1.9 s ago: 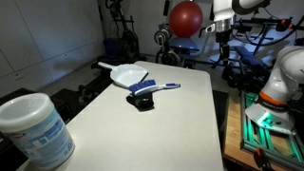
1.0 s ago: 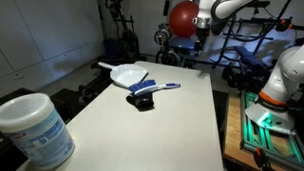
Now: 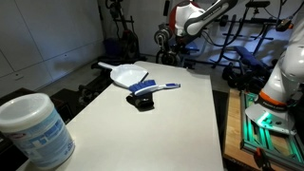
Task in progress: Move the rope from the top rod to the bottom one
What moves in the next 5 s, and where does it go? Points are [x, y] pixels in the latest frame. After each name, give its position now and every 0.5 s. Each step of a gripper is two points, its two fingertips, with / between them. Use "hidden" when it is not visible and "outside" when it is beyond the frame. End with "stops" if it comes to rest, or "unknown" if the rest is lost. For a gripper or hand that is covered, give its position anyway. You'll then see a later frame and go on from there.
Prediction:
gripper: [183, 50]/[176, 55] [182, 47]/[175, 52] [177, 43]/[169, 48] [173, 42]/[164, 46] [170, 42]/[162, 45] [168, 42]/[160, 45] [167, 43]/[161, 45] [167, 42]/[159, 45] [166, 44]/[157, 46] [164, 44]/[158, 46] [163, 44]/[157, 45]

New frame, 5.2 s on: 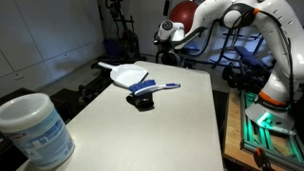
black rope: [161, 47] [161, 47] [161, 47] [159, 49] [157, 50] [157, 50] [158, 52] [161, 58] [164, 61] stops
gripper: [162, 44]/[157, 45] [162, 44]/[159, 44] [162, 44]/[159, 44] [161, 43]/[158, 44] [156, 41]/[153, 42] [155, 40]/[152, 41] [156, 43]/[154, 44] [160, 49]/[158, 50] [165, 51]/[159, 54] [170, 52]/[163, 56] [174, 50]/[167, 54]

